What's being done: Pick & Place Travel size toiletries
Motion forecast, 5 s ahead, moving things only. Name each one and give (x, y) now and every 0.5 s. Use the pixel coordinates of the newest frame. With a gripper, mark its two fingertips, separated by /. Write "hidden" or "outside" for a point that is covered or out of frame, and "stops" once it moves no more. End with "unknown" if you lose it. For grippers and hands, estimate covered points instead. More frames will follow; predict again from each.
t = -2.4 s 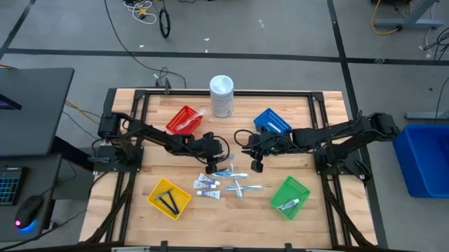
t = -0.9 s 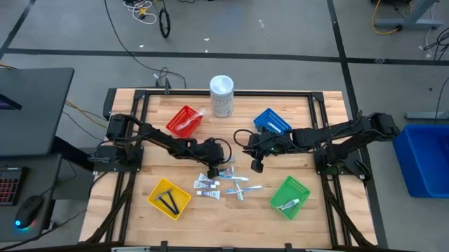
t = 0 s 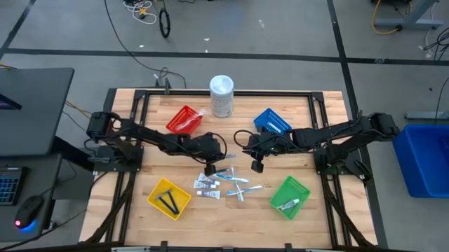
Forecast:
silver nail clipper: (227, 157) (227, 154) (227, 150) (223, 146) (221, 144) (224, 145) (225, 145) (225, 146) (224, 147) (226, 146) (235, 138)
robot's left gripper: (224, 156)/(224, 158) (222, 153)/(222, 155) (222, 151)/(222, 153) (218, 147)/(218, 149) (217, 144)/(217, 147) (221, 146)/(221, 148) (221, 146)/(221, 148) (221, 146)/(221, 148) (221, 147)/(221, 150) (219, 144)/(219, 152) (213, 140)/(213, 149)
robot's right gripper: (243, 152)/(243, 149) (243, 152)/(243, 148) (240, 152)/(241, 146) (240, 154)/(241, 145) (239, 152)/(241, 143) (231, 151)/(233, 138) (226, 150)/(228, 139) (227, 149)/(227, 144) stops

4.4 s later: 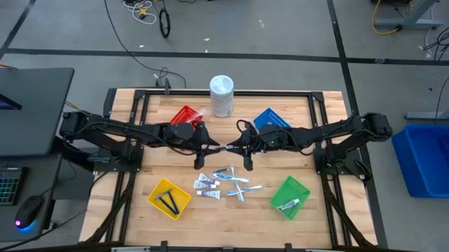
silver nail clipper: (224, 147) (233, 140) (242, 132) (259, 128) (269, 129) (269, 132) (269, 133) hidden (269, 133) stops
robot's left gripper: (219, 145)/(220, 151) (214, 141)/(214, 150) (212, 140)/(212, 146) stops
robot's right gripper: (227, 150)/(227, 147) (229, 151)/(229, 148) (240, 135)/(241, 132) (261, 128)/(262, 125) (272, 120)/(274, 118) (268, 124)/(271, 121) (262, 129)/(268, 121) (253, 129)/(257, 121) (250, 153)/(251, 144) (248, 168)/(248, 159) (245, 178)/(245, 168)

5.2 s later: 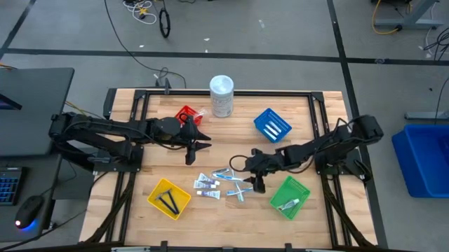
wrapped blue and white toothbrush: (231, 178) (231, 178) (231, 178) (230, 177) (228, 173) (226, 170) (225, 163) (223, 161) (221, 157) (219, 153) (218, 152)
robot's left gripper: (211, 140)/(211, 145) (211, 140)/(211, 145) (211, 140)/(211, 145) (211, 140)/(211, 145) (211, 140)/(211, 145) (211, 140)/(211, 145) (211, 139)/(212, 145) (210, 145)/(210, 152) stops
robot's right gripper: (244, 181)/(244, 171) (244, 186)/(244, 174) (244, 184)/(244, 176) (244, 182)/(244, 179) (244, 184)/(244, 181) (241, 176)/(241, 173) (239, 167)/(240, 164) (237, 166)/(237, 162) (233, 160)/(233, 157) stops

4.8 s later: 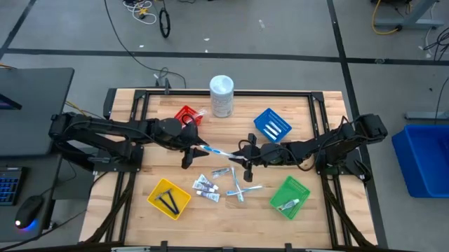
wrapped blue and white toothbrush: (218, 152) (217, 153) (217, 153) (217, 153) (217, 153) (217, 152) (216, 152) (213, 149) (204, 138) (193, 131) (185, 119)
robot's left gripper: (209, 146)/(209, 154) (209, 148)/(209, 153) (209, 150)/(209, 152) (209, 150)/(209, 152) (209, 150)/(209, 152) (209, 150)/(209, 152) (208, 148)/(208, 151) (206, 147)/(206, 149) (195, 135)/(196, 138) (185, 129)/(186, 132) (173, 120)/(174, 122)

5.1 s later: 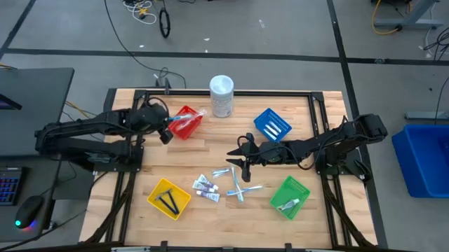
wrapped blue and white toothbrush: (184, 117) (182, 119) (180, 121) (179, 123) stops
robot's left gripper: (171, 118)/(173, 120) (170, 117)/(172, 119) (173, 117)/(174, 119) (175, 115)/(178, 117) (174, 116)/(180, 122) (177, 116)/(183, 122) (190, 120)/(193, 125) (197, 127)/(198, 131) (199, 138)/(199, 140) (199, 141)/(200, 141) (212, 155)/(212, 156)
robot's right gripper: (227, 160)/(227, 154) (227, 160)/(228, 154) (227, 160)/(228, 154) (227, 160)/(228, 155) (227, 161)/(228, 154) (227, 161)/(228, 155) (231, 164)/(232, 156) (234, 168)/(234, 159) stops

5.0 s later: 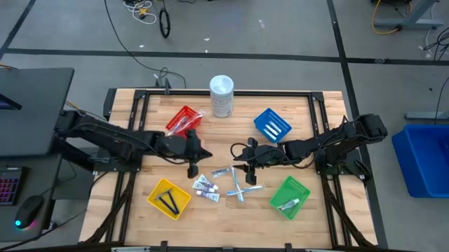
robot's left gripper: (212, 155)/(212, 156) (214, 167)/(214, 168) (214, 168)/(214, 169) (214, 167)/(214, 168) (214, 167)/(214, 167) (211, 162)/(211, 163) (210, 159)/(210, 159) (210, 160)/(210, 160) (208, 161)/(208, 162) (202, 163)/(202, 163) (201, 162)/(201, 163)
robot's right gripper: (233, 167)/(234, 160) (233, 168)/(234, 159) (233, 171)/(234, 159) (230, 169)/(231, 156) (227, 172)/(227, 159) (224, 178)/(222, 166) (223, 176)/(223, 165) (225, 177)/(224, 168) (225, 174)/(224, 171) (225, 175)/(224, 172) (220, 174)/(220, 171)

